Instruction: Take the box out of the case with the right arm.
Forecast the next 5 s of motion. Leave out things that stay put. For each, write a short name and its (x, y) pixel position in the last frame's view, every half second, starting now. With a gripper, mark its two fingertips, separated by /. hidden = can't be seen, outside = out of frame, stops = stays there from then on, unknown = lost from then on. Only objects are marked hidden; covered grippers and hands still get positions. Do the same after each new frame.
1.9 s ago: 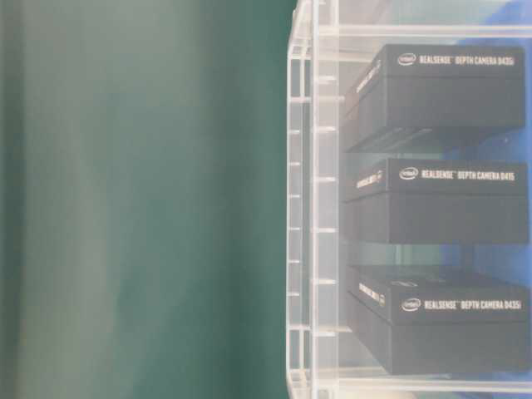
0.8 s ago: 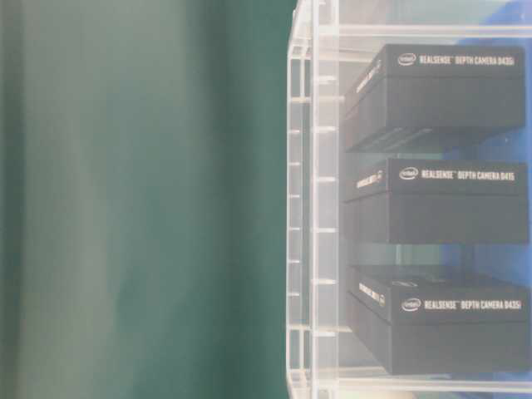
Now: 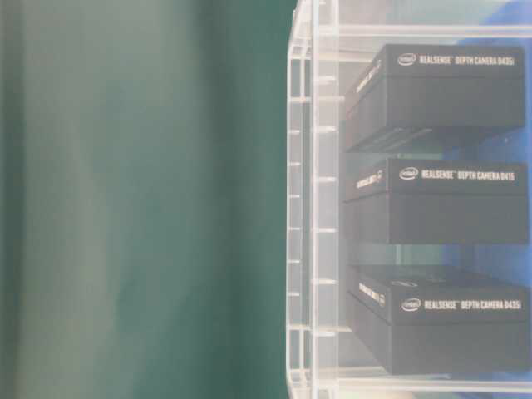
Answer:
robot's right gripper: outside outside outside outside outside outside outside outside outside (235, 2)/outside (240, 158)/(247, 65)

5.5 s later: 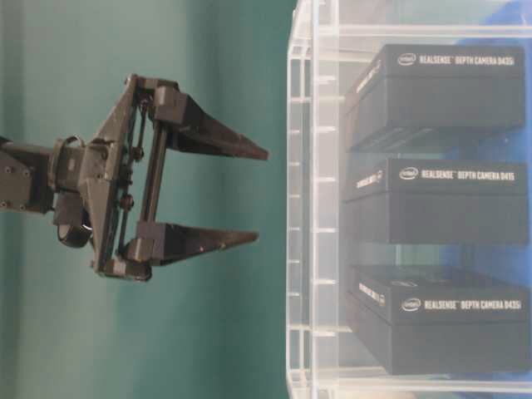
robot's right gripper: (246, 241)/(257, 148) (248, 249)/(259, 155) (247, 255)/(260, 161) (249, 256)/(263, 162) (250, 256)/(264, 162) (274, 257)/(284, 163) (330, 258)/(338, 164) (381, 261)/(384, 168) (394, 264)/(398, 168) (398, 245)/(401, 175) (398, 245)/(400, 175)

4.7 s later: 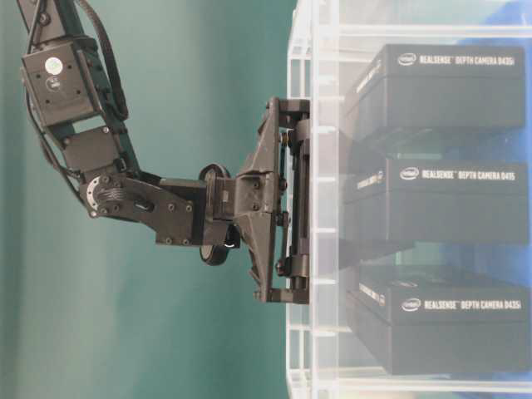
black RealSense D415 box: (437, 200) (424, 194) (316, 200) (222, 196) (184, 189) (185, 188) (185, 188) (185, 187) (185, 187) (184, 186) (161, 185)
robot's right gripper: (398, 246)/(400, 176) (380, 237)/(381, 166) (280, 240)/(282, 170) (181, 237)/(186, 167) (151, 225)/(155, 155) (151, 225)/(155, 154) (150, 225)/(155, 154) (151, 225)/(155, 154) (150, 225)/(155, 154) (150, 224)/(154, 153) (132, 237)/(137, 152)

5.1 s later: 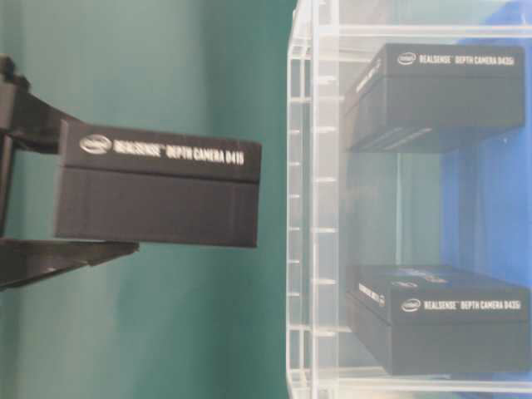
black RealSense D415 box: (157, 185) (120, 153) (187, 135) (328, 146) (392, 155) (456, 163) (504, 172) (509, 174) stops
robot's right gripper: (127, 237)/(132, 147) (75, 228)/(86, 99) (93, 227)/(102, 91) (284, 239)/(284, 101) (511, 238)/(515, 92) outside outside (422, 254)/(434, 73) (331, 264)/(343, 93) (284, 18)/outside outside

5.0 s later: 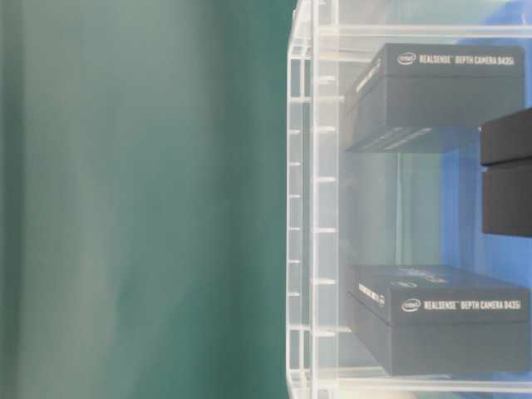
robot's right gripper: outside outside outside outside outside (250, 58)/outside (254, 257)/(273, 169) (292, 352)/(314, 252) (304, 361)/(328, 262) stops

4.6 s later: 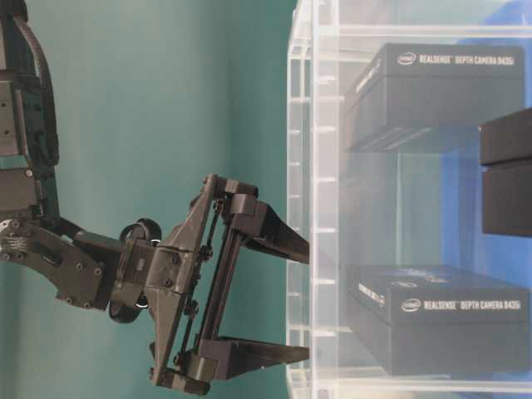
black RealSense D435i box: (439, 319) (439, 319) (439, 319) (439, 319) (439, 319) (439, 319) (438, 317) (438, 315) (428, 308) (303, 307) (227, 306)
robot's right gripper: (303, 359)/(327, 261) (303, 359)/(327, 261) (302, 360)/(326, 262) (303, 358)/(326, 261) (318, 357)/(340, 261) (374, 361)/(392, 265) (390, 363)/(407, 268) (395, 343)/(408, 270) (382, 332)/(393, 261) (257, 335)/(272, 264) (170, 328)/(187, 256)

